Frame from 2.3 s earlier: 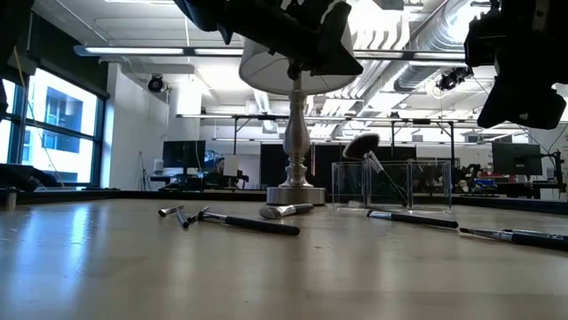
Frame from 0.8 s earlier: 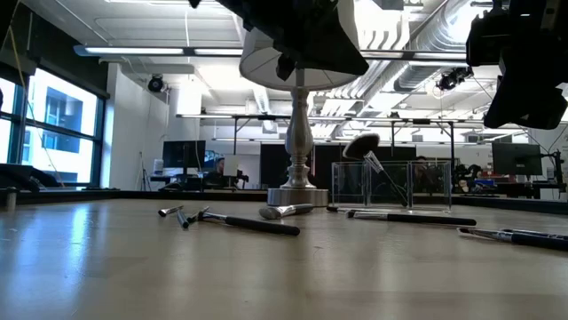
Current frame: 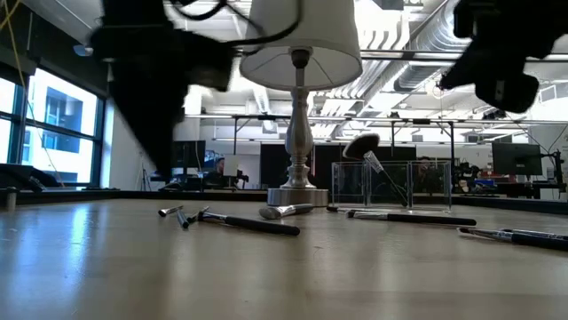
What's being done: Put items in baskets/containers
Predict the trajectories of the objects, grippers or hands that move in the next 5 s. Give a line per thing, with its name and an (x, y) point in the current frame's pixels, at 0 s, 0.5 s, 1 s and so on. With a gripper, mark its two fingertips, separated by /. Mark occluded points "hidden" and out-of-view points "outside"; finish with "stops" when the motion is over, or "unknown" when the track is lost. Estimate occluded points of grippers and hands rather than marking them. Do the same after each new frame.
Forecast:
black makeup brush with silver ferrule: (412, 219) (412, 219) (412, 219) (412, 219) (412, 219) (409, 212) (409, 152) (420, 96) (413, 108) (384, 118) (382, 147)
robot's left gripper: (169, 177)/(169, 177) (110, 167)/(110, 167) (94, 143)/(94, 143) (95, 145)/(95, 145) (100, 144)/(100, 144) (108, 144)/(108, 144) (111, 144)/(111, 144) (123, 139)/(123, 139) (130, 136)/(130, 136) (140, 136)/(140, 136) (141, 136)/(141, 136)
robot's right gripper: (442, 82)/(442, 82) (383, 107)/(383, 107) (333, 135)/(335, 135) (348, 190)/(358, 189) (353, 220)/(362, 218) (351, 226)/(352, 226) (340, 128)/(340, 128) (395, 79)/(396, 79) (409, 76)/(409, 76) (377, 90)/(377, 90) (375, 107)/(376, 109)

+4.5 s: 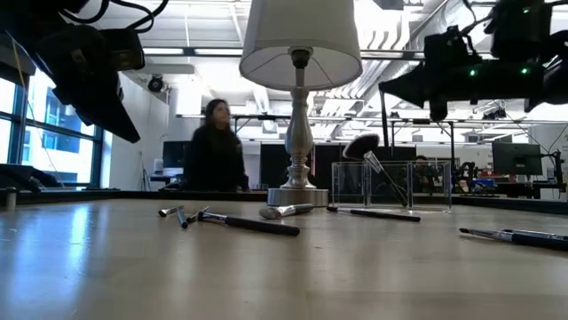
black makeup brush with silver ferrule: (384, 118) (382, 147) (380, 176) stops
robot's left gripper: (140, 136)/(140, 136) (141, 136)/(141, 136) (140, 136)/(140, 136) (138, 138)/(138, 138) (138, 138)/(138, 138) (141, 136)/(141, 135) (136, 139)/(123, 136) (143, 165)/(124, 171) (178, 173)/(161, 178) (181, 200)/(162, 204) (160, 216)/(157, 216)
robot's right gripper: (377, 90)/(377, 90) (375, 107)/(376, 109) (371, 98)/(373, 100) (344, 100)/(344, 100) (385, 84)/(385, 84) (427, 114)/(427, 114) (414, 124)/(414, 124) (392, 131)/(392, 131) (383, 132)/(383, 132) (377, 129)/(377, 129) (368, 124)/(368, 124)

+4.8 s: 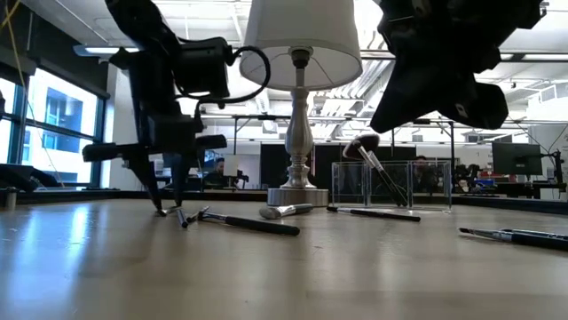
slim black eyeshadow brush: (169, 211) (168, 211) (167, 212) (162, 212) (160, 213) (160, 213) (162, 212) (165, 211) (165, 208) (163, 204) (166, 195)
thick-handled black makeup brush: (249, 223) (264, 224) (278, 224) (278, 224) (278, 224) (281, 224) (281, 224) (278, 224) stops
small dark-bristled makeup brush: (198, 214) (224, 214) (250, 214) stops
robot's left gripper: (174, 212)/(157, 215) (153, 218)/(152, 218) (134, 221)/(134, 221) (127, 223)/(127, 223) (127, 223)/(127, 223) (133, 223)/(133, 223) (142, 222)/(142, 222) (154, 214)/(148, 214) (157, 213)/(146, 214) (160, 212)/(149, 214) (158, 212)/(153, 213)
robot's right gripper: (375, 128)/(375, 128) (334, 114)/(334, 114) (236, 149)/(236, 149) (227, 185)/(227, 185) (241, 189)/(242, 190) (214, 204)/(225, 204) (215, 228)/(217, 227) (209, 215)/(209, 214) (202, 193)/(202, 193) (202, 190)/(202, 190) (199, 182)/(199, 182)

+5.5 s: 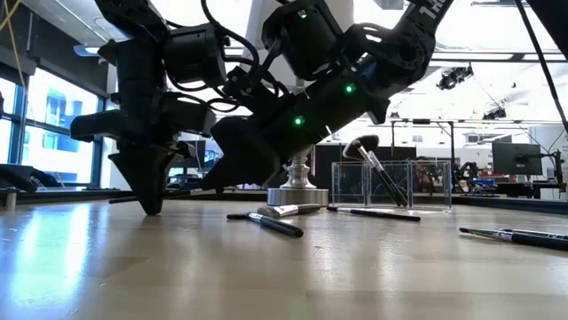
slim black eyeshadow brush: (166, 195) (167, 195) (195, 177) (258, 102) (307, 39) (338, 63) (359, 90) (360, 120) (357, 125) (351, 171) (342, 172)
robot's left gripper: (153, 213)/(152, 213) (154, 213)/(153, 213) (166, 206)/(165, 207) (290, 114)/(290, 114) (312, 42)/(313, 41) (367, 54)/(367, 54) (375, 95)/(376, 95) (368, 124)/(369, 124) (364, 126)/(367, 126) (362, 129)/(369, 129) (375, 92)/(383, 92)
robot's right gripper: (202, 184)/(202, 184) (268, 151)/(273, 151) (427, 85)/(427, 86) (541, 119)/(541, 119) (566, 82)/(566, 82) outside (557, 105)/(557, 105) (548, 121)/(548, 121) (547, 125)/(547, 125) (547, 119)/(547, 119) (554, 97)/(554, 97)

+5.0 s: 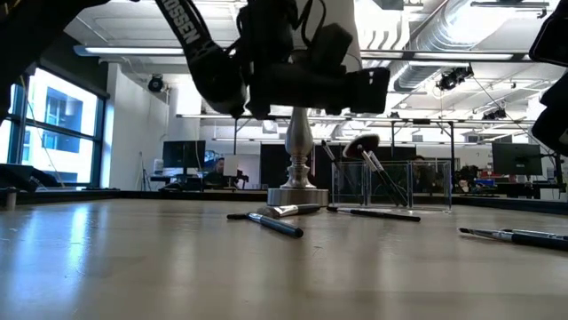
thin fine-tipped black brush: (531, 236) (531, 236) (531, 236) (531, 236) (531, 236) (531, 236) (531, 236) (529, 236) (518, 235) (501, 233) (451, 228)
robot's left gripper: (375, 92)/(383, 92) (397, 45)/(408, 43) (364, 110)/(364, 110) (284, 183)/(284, 183) (202, 170)/(202, 170) (171, 175)/(171, 175) (189, 158)/(189, 158) (185, 158)/(185, 158) (231, 137)/(231, 137) (279, 151)/(276, 149) (339, 180)/(337, 184)
robot's right gripper: (554, 97)/(554, 97) (553, 96)/(553, 96) (536, 98)/(536, 99) (494, 89)/(494, 89) (476, 103)/(476, 103) outside outside outside outside outside (492, 253)/(491, 253)

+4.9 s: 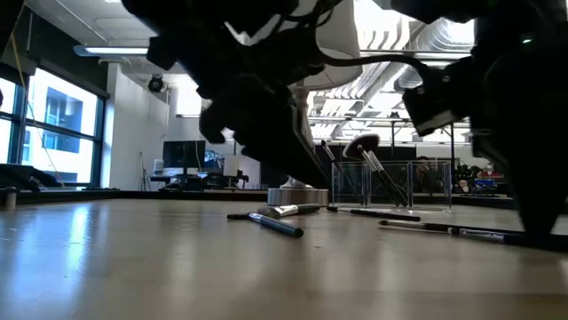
thin fine-tipped black brush: (466, 229) (392, 223) (392, 223) (391, 223) (391, 223) (367, 220) (363, 214) (367, 197) (398, 169) (432, 146) (442, 144)
robot's left gripper: (329, 180)/(327, 183) (340, 215)/(336, 220) (336, 210)/(335, 215) (320, 209)/(316, 213) (315, 232)/(312, 236) (303, 233)/(303, 233) (288, 205)/(288, 205) (293, 189)/(293, 189) (329, 151)/(329, 151) (359, 125)/(359, 125) (359, 126)/(359, 126)
robot's right gripper: (506, 255)/(506, 255) (431, 242)/(431, 242) (439, 245)/(439, 245) (441, 246)/(441, 246) (439, 246)/(439, 246) (428, 222)/(427, 221) (412, 156)/(411, 155) (430, 154)/(420, 149) (422, 173)/(410, 164) (422, 180)/(412, 173) (420, 178)/(418, 177)

